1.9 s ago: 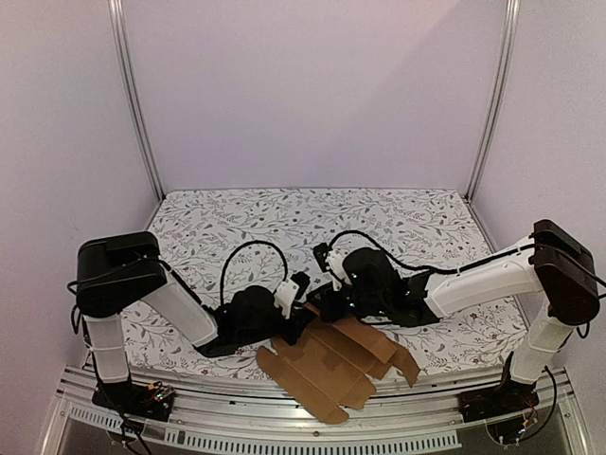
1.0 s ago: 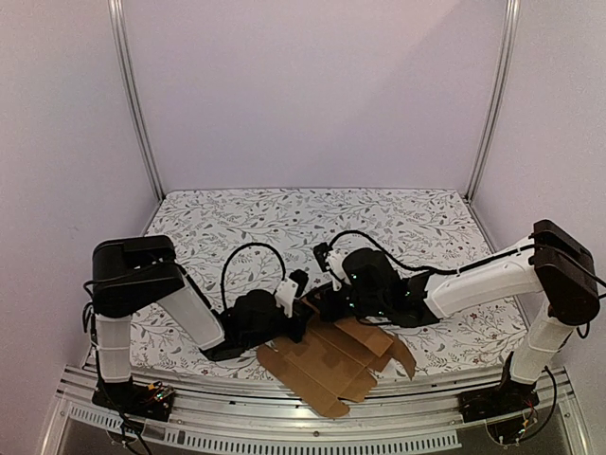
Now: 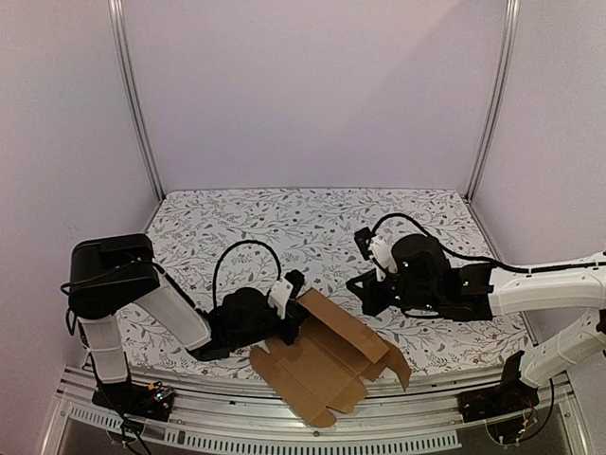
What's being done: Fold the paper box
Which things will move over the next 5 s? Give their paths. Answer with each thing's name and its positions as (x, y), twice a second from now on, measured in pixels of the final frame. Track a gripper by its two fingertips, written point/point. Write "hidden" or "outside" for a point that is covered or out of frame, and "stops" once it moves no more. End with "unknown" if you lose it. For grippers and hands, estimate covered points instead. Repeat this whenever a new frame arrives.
brown cardboard box: (327, 353) (322, 360) (318, 365) (314, 365) (311, 364) (310, 364) (309, 356) (313, 337) (307, 319) stops
robot's left gripper: (312, 307)/(312, 307) (319, 312)/(320, 312) (322, 317)/(322, 317) (317, 316)/(318, 316) (313, 314)/(313, 315) (312, 315)/(312, 315) (309, 306)/(310, 306) (294, 290)/(295, 291) (275, 280)/(276, 280) (266, 289)/(267, 289) (261, 298)/(261, 298)
robot's right gripper: (349, 283)/(349, 283) (340, 301)/(340, 301) (328, 308)/(329, 308) (324, 310)/(324, 310) (318, 311)/(318, 311) (317, 312)/(317, 312) (324, 313)/(324, 313) (351, 296)/(353, 295) (372, 283)/(389, 273) (384, 274)/(388, 272) (362, 276)/(362, 276)

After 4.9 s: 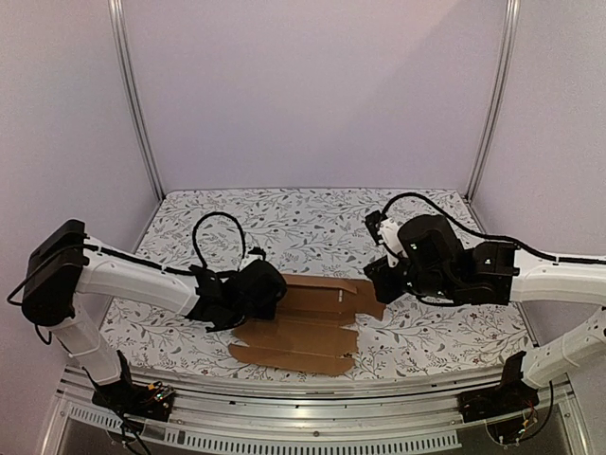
brown cardboard box: (303, 318) (302, 319) (302, 319) (304, 315) (307, 311) (308, 306) (307, 297) (304, 278) (303, 270) (301, 270) (302, 276)
robot's left gripper: (262, 295)/(262, 295) (261, 298)/(262, 298) (263, 300)/(263, 300) (268, 297)/(269, 297) (275, 297)/(276, 297) (268, 294)/(269, 293) (266, 293)/(266, 293) (265, 277)/(265, 277) (270, 275)/(270, 275) stops
robot's right gripper: (366, 270)/(366, 270) (355, 283)/(355, 283) (340, 288)/(340, 288) (333, 281)/(333, 281) (324, 268)/(325, 268) (331, 264)/(331, 264) (349, 268)/(349, 268) (370, 266)/(370, 266) (355, 256)/(355, 256) (339, 246)/(339, 246) (332, 254)/(332, 254)

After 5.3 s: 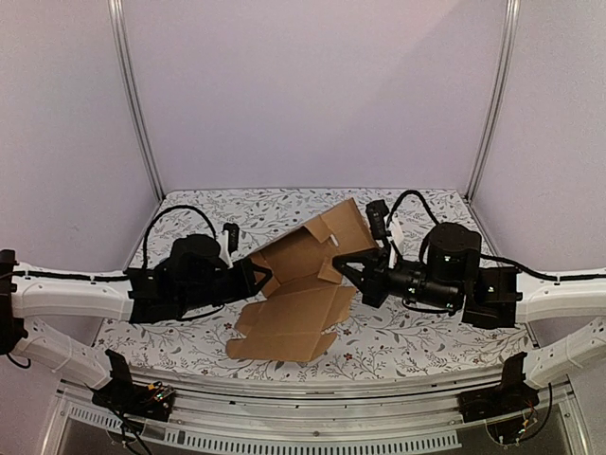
brown cardboard box: (302, 280) (304, 280) (298, 279) (287, 284) (280, 294) (277, 299) (274, 301) (271, 302) (268, 301) (265, 298) (265, 294)
robot's left gripper: (270, 274)/(271, 274) (273, 272)/(274, 272) (264, 265)/(265, 264) (251, 257)/(251, 257) (250, 258)/(251, 258) (252, 259)/(252, 259) (251, 259)/(252, 259) (247, 260)/(248, 260) (243, 260)/(244, 260) (235, 264)/(236, 264) (232, 266)/(233, 266)
robot's right gripper: (333, 263)/(333, 263) (341, 265)/(342, 264) (365, 279)/(372, 271) (385, 296)/(399, 277) (392, 285)/(406, 259) (369, 290)/(377, 269) (351, 297)/(355, 280) (331, 295)/(337, 277) (313, 299)/(321, 281) (299, 289)/(313, 271) (295, 274)/(311, 260)

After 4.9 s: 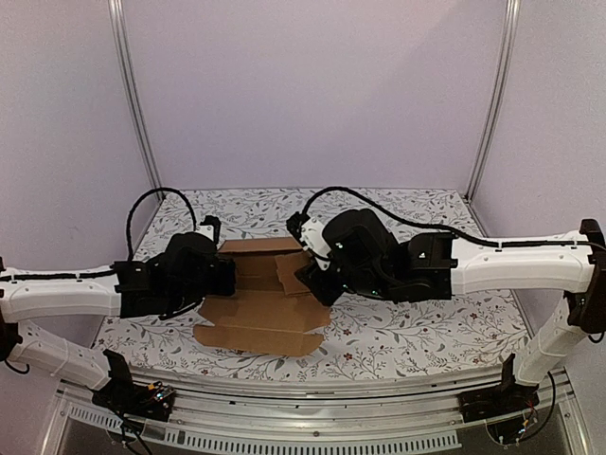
brown cardboard box: (265, 294) (265, 294) (267, 293) (268, 293) (268, 290) (269, 289) (270, 290) (272, 291) (273, 292) (280, 301) (288, 314)
robot's left gripper: (233, 266)/(233, 266) (231, 271)/(232, 271) (230, 275)/(231, 275) (230, 277)/(231, 277) (229, 276)/(230, 276) (229, 275)/(230, 275) (229, 275)/(230, 275) (231, 280)/(239, 279) (228, 280)/(249, 279) (212, 278)/(241, 277) (217, 272)/(238, 275)
robot's right gripper: (296, 275)/(311, 261) (294, 269)/(309, 259) (294, 266)/(307, 259) (299, 261)/(304, 258) (301, 254)/(303, 254) (301, 253)/(303, 252) (302, 251)/(303, 250) (303, 250)/(304, 250) (301, 248)/(302, 248) (302, 257)/(303, 256) (295, 267)/(296, 267)

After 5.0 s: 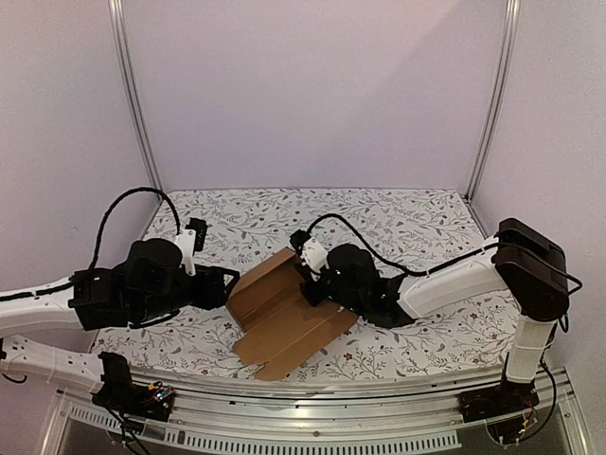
brown cardboard box: (288, 313) (287, 333) stops
robot's left gripper: (216, 272)/(238, 275) (246, 266)/(246, 266) (284, 266)/(284, 266) (293, 275)/(293, 275) (296, 279)/(296, 279) stops
robot's right gripper: (296, 266)/(297, 265) (291, 283)/(292, 282) (292, 290)/(293, 289) (293, 293)/(294, 292) (293, 294)/(294, 292) (292, 297)/(298, 292) (291, 289)/(293, 287) stops

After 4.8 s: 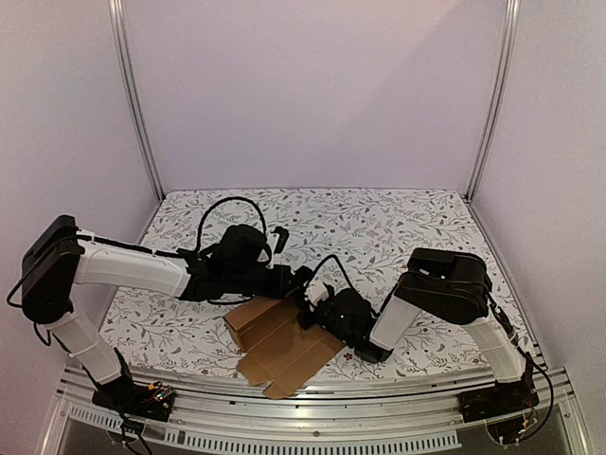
robot's left gripper: (296, 281)/(296, 281) (296, 281)/(296, 281) (296, 281)/(296, 281) (296, 281)/(296, 281) (292, 277)/(292, 277) (267, 275)/(283, 278) (249, 284)/(279, 296) (255, 291)/(283, 311) (257, 296)/(275, 312) (258, 296)/(269, 305) (253, 293)/(258, 298)
robot's right gripper: (290, 286)/(291, 286) (289, 298)/(301, 287) (311, 307)/(329, 289) (319, 307)/(347, 284) (333, 321)/(360, 307) (341, 342)/(369, 333) (344, 347)/(374, 340) (344, 346)/(374, 339) (344, 346)/(374, 339) (344, 346)/(374, 339) (336, 338)/(364, 333)

